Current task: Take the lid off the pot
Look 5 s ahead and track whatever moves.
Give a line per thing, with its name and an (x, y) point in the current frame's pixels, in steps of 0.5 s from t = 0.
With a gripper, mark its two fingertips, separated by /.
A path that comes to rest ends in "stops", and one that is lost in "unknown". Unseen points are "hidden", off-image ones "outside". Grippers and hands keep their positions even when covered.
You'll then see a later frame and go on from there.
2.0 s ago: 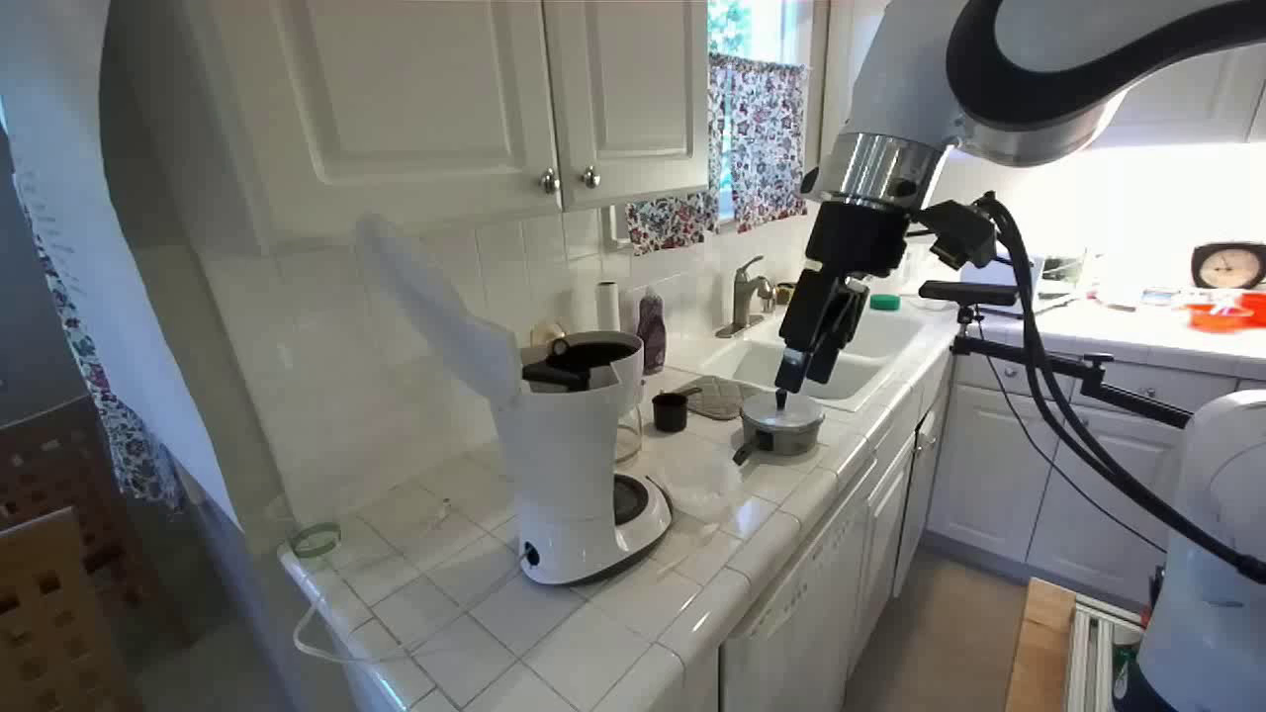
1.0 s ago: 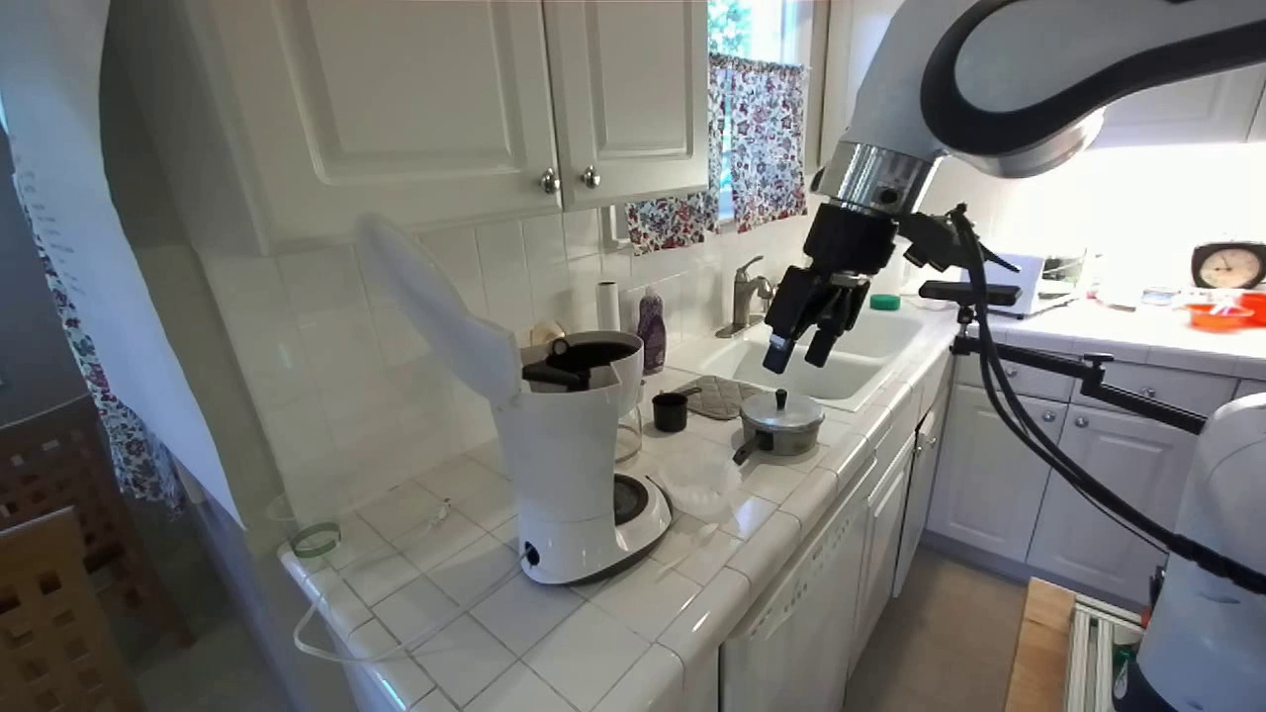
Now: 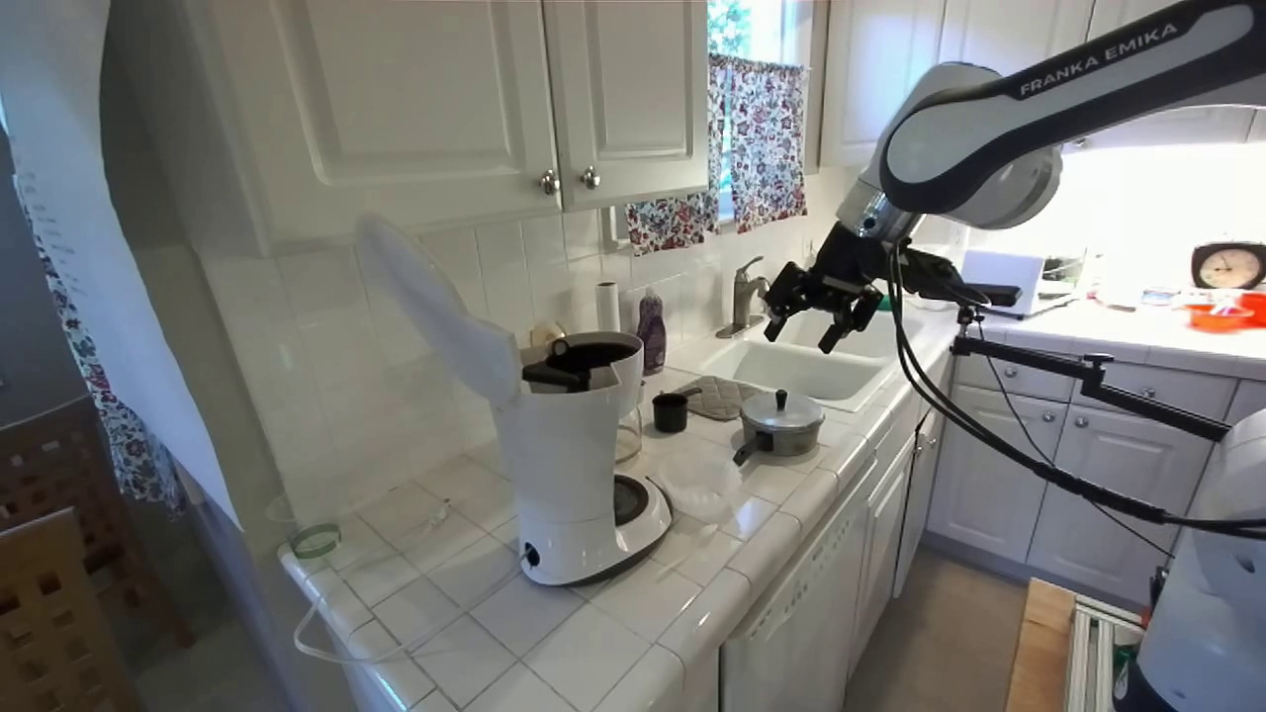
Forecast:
gripper: (821, 349)/(770, 338) (822, 353)/(771, 339) (823, 352)/(773, 338) (827, 339)/(780, 323) (845, 349)/(798, 334) (858, 351)/(812, 342) (857, 350)/(811, 341) (860, 349)/(814, 340) (865, 348)/(822, 343) (859, 344)/(821, 348) (840, 346)/(803, 352)

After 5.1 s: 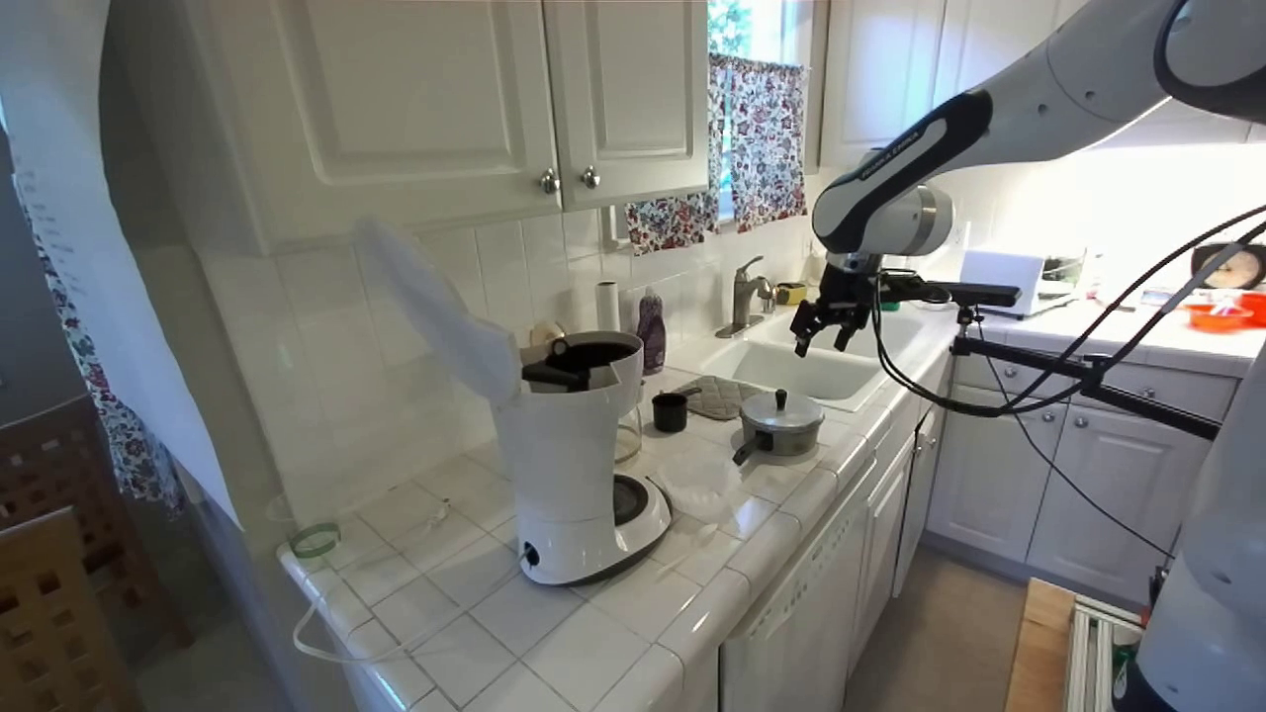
gripper: (838, 349)/(802, 354) (828, 355)/(791, 360) (834, 356)/(796, 362) (831, 365)/(794, 372) (814, 370)/(781, 380) (802, 377)/(772, 389) (792, 384)/(768, 394) (789, 387)/(768, 396) (785, 389)/(766, 397) stops

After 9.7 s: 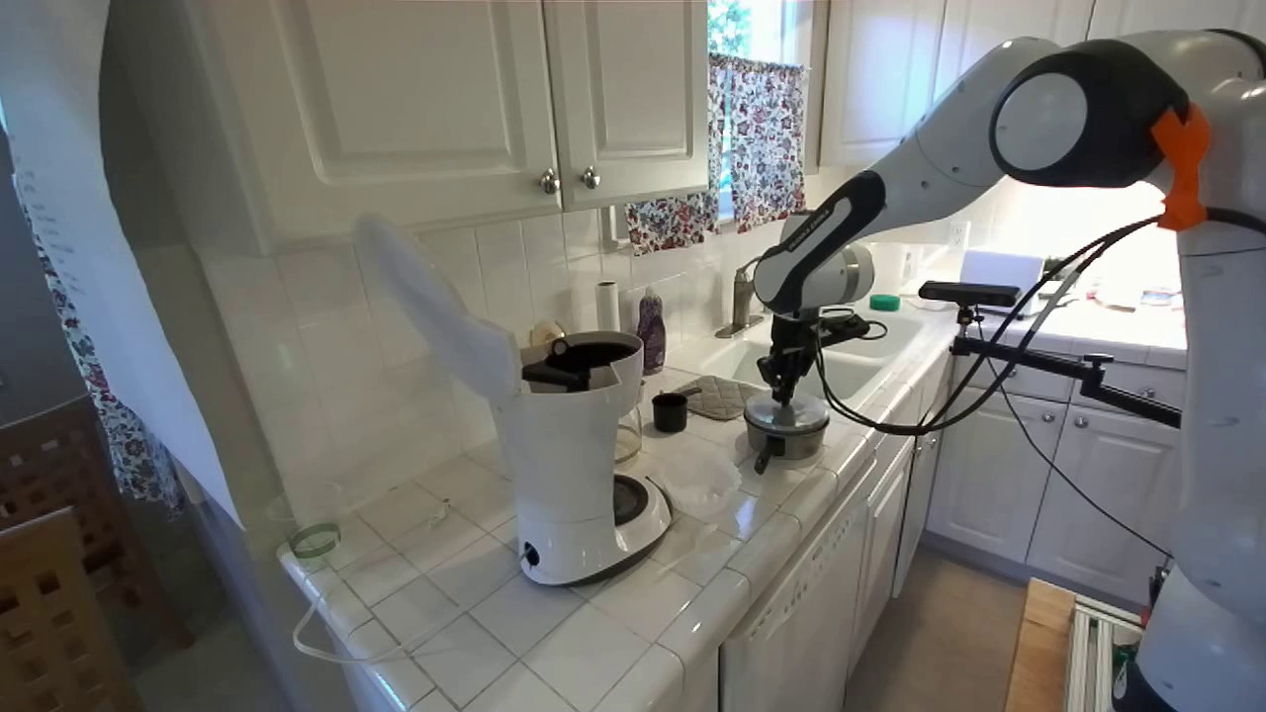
silver pot lid with black knob: (785, 409) (782, 385) (783, 354) (781, 347) (777, 344) (769, 343) (757, 345) (746, 349) (740, 355) (734, 364) (730, 371)
gripper: (787, 396)/(778, 400) (783, 371)/(775, 374) (788, 340)/(779, 343) (786, 334)/(777, 337) (785, 332)/(776, 335) (777, 329)/(767, 331) (765, 333)/(756, 334) (750, 339)/(741, 340) (745, 345)/(737, 347) (737, 355)/(729, 357) (736, 361)/(728, 363)

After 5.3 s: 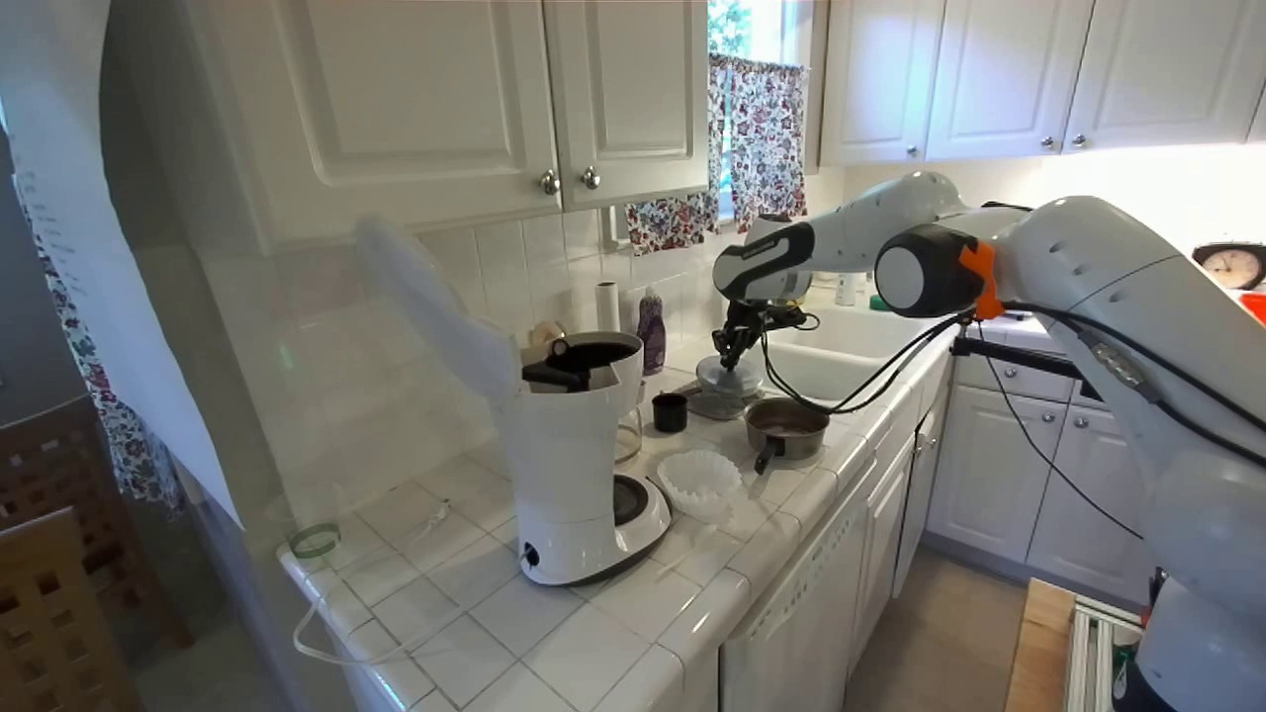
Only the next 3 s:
gripper: (733, 363)/(726, 365) (731, 366)/(722, 368) (735, 357)/(714, 362) (745, 338)/(714, 344) (751, 332)/(717, 336) (767, 327)/(730, 333) (774, 330)/(737, 335)

